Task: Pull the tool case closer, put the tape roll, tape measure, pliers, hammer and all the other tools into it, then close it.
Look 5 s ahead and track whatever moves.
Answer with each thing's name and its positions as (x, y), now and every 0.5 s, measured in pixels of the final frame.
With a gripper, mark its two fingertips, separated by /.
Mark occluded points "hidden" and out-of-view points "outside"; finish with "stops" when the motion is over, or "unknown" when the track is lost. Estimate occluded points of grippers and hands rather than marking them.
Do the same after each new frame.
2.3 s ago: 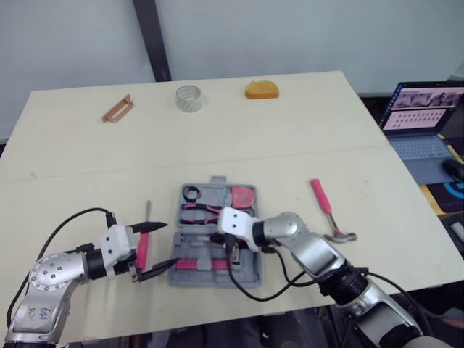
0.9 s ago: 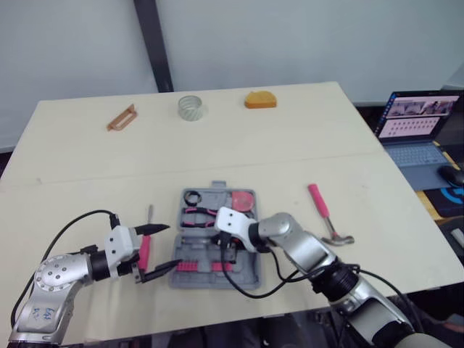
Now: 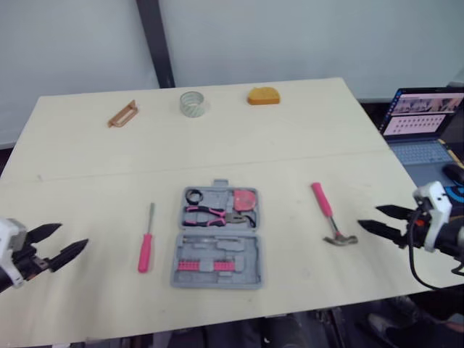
grey tool case: (218, 237) (219, 237) (220, 237) (221, 236) (221, 236) (222, 236) (223, 236) (223, 236) (223, 236) (230, 236) (231, 236)
pink-handled hammer: (331, 215) (332, 216) (333, 216) (335, 216) (336, 217) (336, 217) (338, 217) (337, 217) (337, 217) (347, 222) (349, 222)
pink-handled screwdriver: (147, 239) (148, 238) (149, 237) (151, 236) (152, 236) (152, 236) (153, 235) (153, 235) (153, 236) (162, 232) (164, 231)
left gripper: (62, 224)/(89, 239) (112, 212)/(133, 233) (162, 200)/(176, 227) (212, 195)/(220, 228) (187, 194)/(201, 222) (124, 203)/(148, 221) (66, 227)/(97, 238) (59, 226)/(91, 235) (65, 223)/(95, 233) (68, 220)/(99, 231) (75, 216)/(104, 228)
right gripper: (357, 221)/(375, 207) (352, 222)/(366, 213) (346, 224)/(357, 218) (339, 226)/(348, 222) (346, 217)/(367, 213) (363, 212)/(392, 208) (367, 210)/(391, 202) (368, 210)/(392, 200) (369, 211)/(393, 202) (368, 212)/(392, 203) (365, 212)/(389, 205)

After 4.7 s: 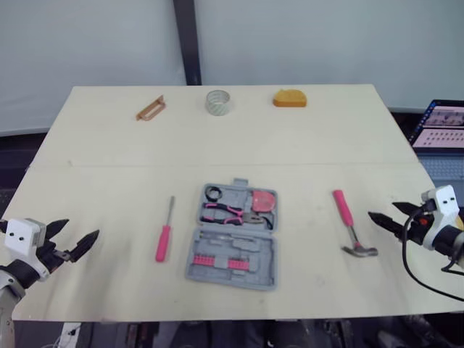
pink-handled hammer: (352, 224) (349, 222) (351, 223) (352, 224) (353, 224) (341, 219) (305, 224) (258, 239) (231, 247) stops
left gripper: (70, 219)/(100, 230) (97, 211)/(123, 226) (189, 195)/(200, 227) (238, 198)/(242, 237) (241, 198)/(246, 236) (229, 196)/(236, 234) (202, 205)/(212, 242) (172, 221)/(184, 257) (156, 229)/(169, 264) (158, 225)/(171, 261) (157, 224)/(170, 259)
right gripper: (368, 212)/(392, 203) (359, 215)/(383, 209) (339, 229)/(365, 224) (342, 237)/(367, 232) (350, 237)/(361, 234) (344, 232)/(349, 229) (312, 235)/(316, 230) (269, 245)/(271, 240) (243, 250)/(244, 245) stops

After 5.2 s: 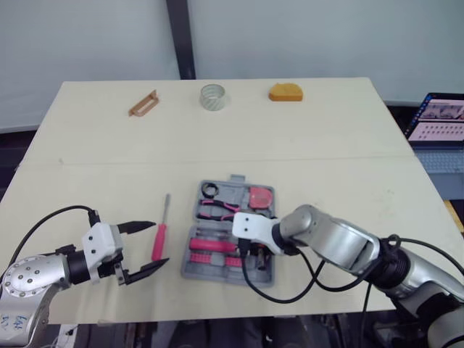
left gripper: (157, 223)/(170, 258) (157, 224)/(170, 258) (157, 225)/(170, 259) (161, 223)/(174, 257) (163, 221)/(175, 256) (163, 221)/(175, 255) (164, 221)/(176, 255) (164, 222)/(176, 256) (164, 223)/(177, 257) (164, 222)/(176, 254) (133, 224)/(151, 249)
right gripper: (239, 250)/(240, 245) (239, 250)/(240, 245) (244, 262)/(246, 236) (228, 245)/(229, 233) (219, 236)/(220, 233) (221, 241)/(222, 238) (222, 243)/(223, 240) (223, 244)/(223, 242) (223, 246)/(224, 243) (227, 246)/(227, 244) (265, 243)/(270, 237)

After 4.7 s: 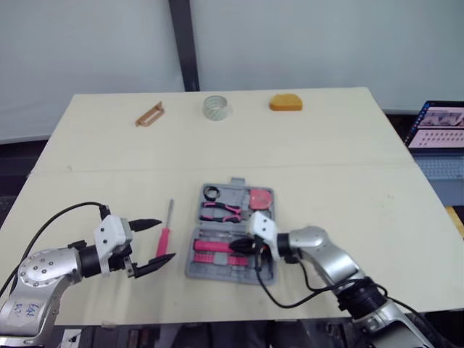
pink-handled screwdriver: (165, 232) (163, 231) (161, 231) (162, 230) (163, 229) (165, 228) (166, 226) (164, 224) (162, 222) (156, 220) (183, 230)
left gripper: (163, 221)/(176, 253) (113, 225)/(134, 247) (62, 230)/(92, 241) (94, 226)/(124, 233) (119, 224)/(149, 228) (135, 227)/(164, 229) (148, 230)/(176, 230) (152, 228)/(171, 229) (157, 227)/(165, 228) (152, 221)/(159, 226) (176, 227)/(181, 236)
right gripper: (228, 246)/(228, 244) (289, 240)/(298, 232) (349, 234)/(368, 220) (321, 227)/(334, 207) (297, 223)/(305, 198) (280, 224)/(284, 194) (267, 224)/(267, 191) (267, 224)/(268, 191) (267, 224)/(268, 191) (275, 227)/(277, 194) (283, 240)/(284, 207)

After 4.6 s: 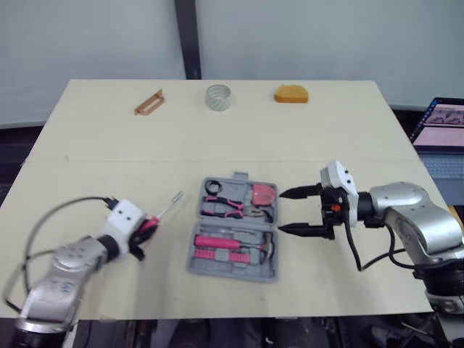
pink-handled screwdriver: (154, 220) (190, 233) (225, 246) (230, 254) (234, 261) stops
left gripper: (152, 220)/(157, 225) (183, 229)/(186, 239) (214, 238)/(215, 252) (221, 246)/(222, 258) (228, 254)/(228, 265) (229, 256)/(229, 268) (230, 258)/(230, 269) (231, 254)/(230, 277) (231, 255)/(230, 274) (231, 260)/(231, 263) (229, 260)/(229, 263)
right gripper: (277, 228)/(278, 195) (285, 243)/(286, 210) (292, 259)/(294, 224) (293, 260)/(295, 225) (294, 261)/(296, 225) (297, 263)/(298, 227) stops

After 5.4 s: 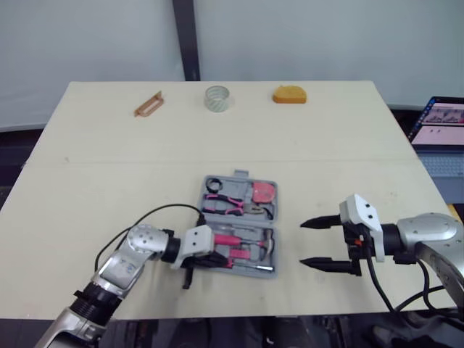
grey tool case: (234, 226) (234, 226) (234, 226) (234, 227) (236, 229) (236, 233) (235, 246) (234, 256) (233, 260) stops
pink-handled hammer: (235, 241) (235, 242) (235, 242) (236, 243) (237, 245) (237, 249) (236, 263) (234, 275) (234, 278) stops
pink-handled screwdriver: (233, 264) (233, 264) (233, 265) (234, 266) (235, 268) (235, 273) (235, 289) (234, 302) (235, 307) stops
left gripper: (228, 260)/(228, 263) (218, 245)/(218, 248) (207, 231)/(207, 234) (199, 219)/(199, 222) (203, 220)/(203, 222) (203, 224)/(203, 226) (200, 238)/(200, 240) (198, 249)/(198, 251) (196, 254)/(196, 256) (186, 256)/(186, 259) (176, 259)/(176, 261)
right gripper: (299, 261)/(299, 225) (292, 249)/(293, 225) (286, 237)/(286, 225) (279, 228)/(279, 225) (274, 228)/(274, 225) (271, 230)/(271, 228) (270, 241)/(270, 239) (269, 250)/(269, 248) (268, 253)/(268, 251) (278, 245)/(282, 239) (289, 237)/(295, 227)

